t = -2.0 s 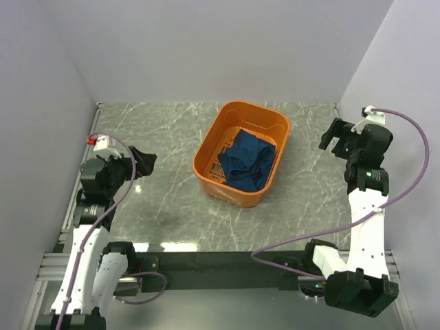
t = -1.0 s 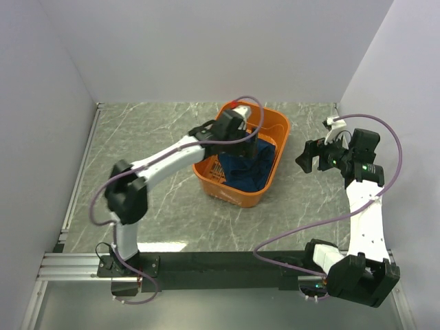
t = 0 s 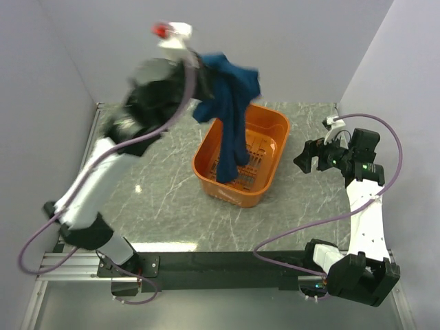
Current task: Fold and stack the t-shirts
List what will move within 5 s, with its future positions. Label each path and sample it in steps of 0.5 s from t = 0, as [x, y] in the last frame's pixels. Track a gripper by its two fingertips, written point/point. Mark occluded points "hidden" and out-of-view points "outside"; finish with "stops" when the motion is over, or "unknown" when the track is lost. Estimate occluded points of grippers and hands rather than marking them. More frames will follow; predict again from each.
blue t-shirt with cartoon print: [229, 110] [168, 119] [163, 138] [172, 163] [169, 184] stops
orange plastic basket: [241, 154] [241, 154] [241, 154] [241, 154] [241, 154] [241, 154] [242, 154] [244, 153] [286, 149] [307, 146] [306, 146]
robot's left gripper: [218, 71]/[218, 71] [148, 63]/[148, 63] [158, 106]/[158, 106] [157, 144]/[169, 142] [144, 155]/[166, 150] [142, 162]/[163, 154] [142, 163]/[163, 155] [142, 166]/[163, 157] [142, 165]/[164, 157] stops
robot's right gripper: [295, 159]/[313, 153] [289, 159]/[305, 151] [279, 166]/[295, 156] [279, 167]/[296, 159] [280, 164]/[298, 161] [274, 155]/[294, 157] [268, 153]/[286, 155] [281, 150]/[287, 150] [319, 133]/[322, 133] [342, 126]/[348, 126] [278, 123]/[295, 120]

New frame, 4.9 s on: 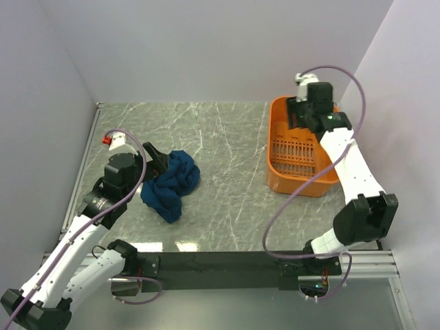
blue t-shirt with cartoon print: [169, 184] [169, 184] [169, 184] [169, 184] [169, 184] [169, 184] [169, 184] [169, 184] [169, 180] [180, 180] [188, 187]
orange plastic basket: [306, 146] [306, 146] [312, 142] [321, 133] [328, 126] stops
robot's left gripper: [145, 163]/[166, 155] [143, 163]/[164, 155] [143, 163]/[164, 155] [144, 164]/[165, 156] [146, 167]/[167, 159] [143, 181]/[161, 169] [140, 185]/[154, 175] [143, 184]/[153, 178] [144, 173]/[144, 173] [129, 123]/[129, 123] [139, 135]/[139, 135]
robot's right gripper: [290, 121]/[307, 118] [253, 144]/[270, 141] [270, 145]/[273, 144] [291, 132]/[292, 132] [288, 119]/[302, 116] [241, 140]/[251, 123] [203, 165]/[210, 156] [180, 166]/[191, 162] [188, 159]/[188, 159] [224, 108]/[224, 108] [256, 136]/[256, 136]

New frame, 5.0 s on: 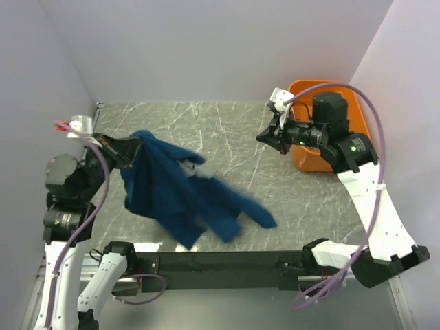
blue t-shirt with cartoon print: [184, 191] [158, 196] [151, 197] [151, 198] [175, 158] [191, 145] [199, 166] [206, 188] [209, 198] stops
robot's left gripper: [141, 136]/[141, 136] [146, 145]/[146, 145] [137, 149]/[137, 149] [132, 152]/[132, 152] [104, 131]/[104, 131] [76, 128]/[76, 128] [101, 133]/[101, 133] [147, 193]/[154, 185] [162, 193]/[172, 184] [188, 173]/[202, 170] [196, 179]/[205, 179]
robot's right gripper: [256, 138]/[256, 138] [230, 195]/[231, 183] [207, 210]/[212, 200] [208, 211]/[208, 211] [249, 121]/[249, 121] [319, 83]/[319, 83] [316, 93]/[316, 93] [285, 183]/[285, 183] [282, 198]/[282, 198] [278, 193]/[278, 193] [278, 192]/[278, 192]

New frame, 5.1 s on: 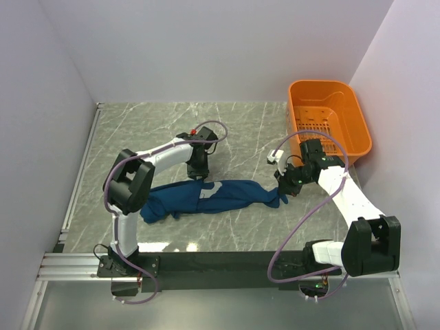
blue t-shirt with cartoon print: [208, 198] [210, 193] [213, 181] [181, 157] [182, 137] [184, 117] [166, 96] [207, 170] [210, 176] stops
robot's left gripper: [197, 179]/[203, 179] [197, 168]/[197, 168] [159, 135]/[159, 135] [52, 115]/[52, 115] [13, 114]/[13, 114] [60, 27]/[60, 27] [12, 85]/[12, 85] [114, 142]/[114, 142] [128, 162]/[128, 162] [133, 164]/[133, 164] [134, 167]/[134, 167]
robot's right gripper: [278, 192]/[278, 192] [278, 187]/[278, 187] [279, 145]/[279, 145] [298, 105]/[298, 105] [306, 98]/[306, 98] [295, 44]/[295, 44] [326, 44]/[326, 44] [266, 110]/[266, 110] [246, 131]/[259, 124] [263, 209]/[265, 196] [255, 208]/[259, 197]

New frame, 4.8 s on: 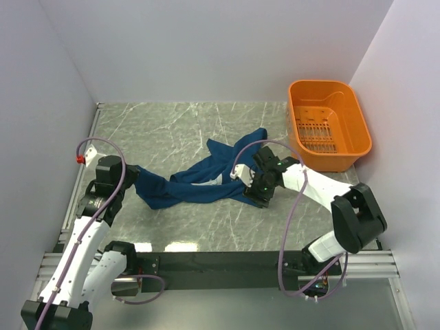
blue t-shirt with cartoon print: [210, 176] [210, 176] [209, 174] [199, 119] [207, 124] [203, 167] [193, 184] [190, 186] stops
robot's left gripper: [134, 167]/[134, 167] [134, 168]/[134, 168] [134, 160]/[134, 160] [91, 14]/[91, 14] [116, 106]/[116, 106] [114, 178]/[114, 178] [139, 205]/[142, 201] [130, 169]/[142, 157] [138, 132]/[151, 122] [150, 130]/[162, 123] [151, 134]/[163, 128]
robot's right gripper: [257, 206]/[260, 193] [255, 210]/[258, 202] [254, 182]/[254, 182] [281, 37]/[281, 37] [285, 120]/[285, 120] [278, 207]/[278, 207] [280, 215]/[280, 212] [263, 171]/[269, 163] [256, 149]/[264, 144] [254, 146]/[262, 141] [257, 155]/[265, 151]

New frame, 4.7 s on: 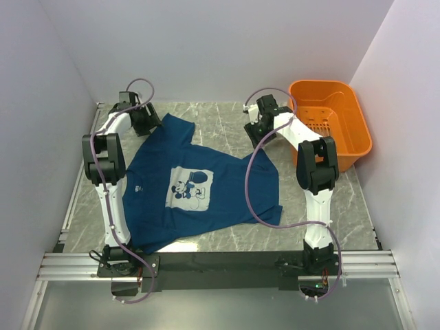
blue t-shirt with cartoon print: [190, 187] [190, 187] [188, 181] [185, 172] [185, 171] [185, 171] [185, 171] [185, 171] [185, 171] [184, 171] [184, 164]
robot's left gripper: [151, 132]/[163, 126] [153, 134]/[162, 130] [154, 133]/[154, 133] [137, 123]/[140, 122] [130, 119]/[140, 110] [135, 115]/[144, 106] [136, 115]/[145, 105] [141, 115]/[147, 107] [148, 114]/[149, 114] [141, 109]/[141, 109] [137, 96]/[137, 96]
robot's right gripper: [255, 148]/[263, 144] [258, 155]/[265, 152] [261, 149]/[261, 149] [262, 129]/[262, 128] [258, 125]/[266, 122] [258, 130]/[265, 127] [260, 130]/[264, 129] [262, 130]/[262, 130] [262, 130]/[262, 130] [261, 133]/[261, 133] [259, 119]/[259, 119]

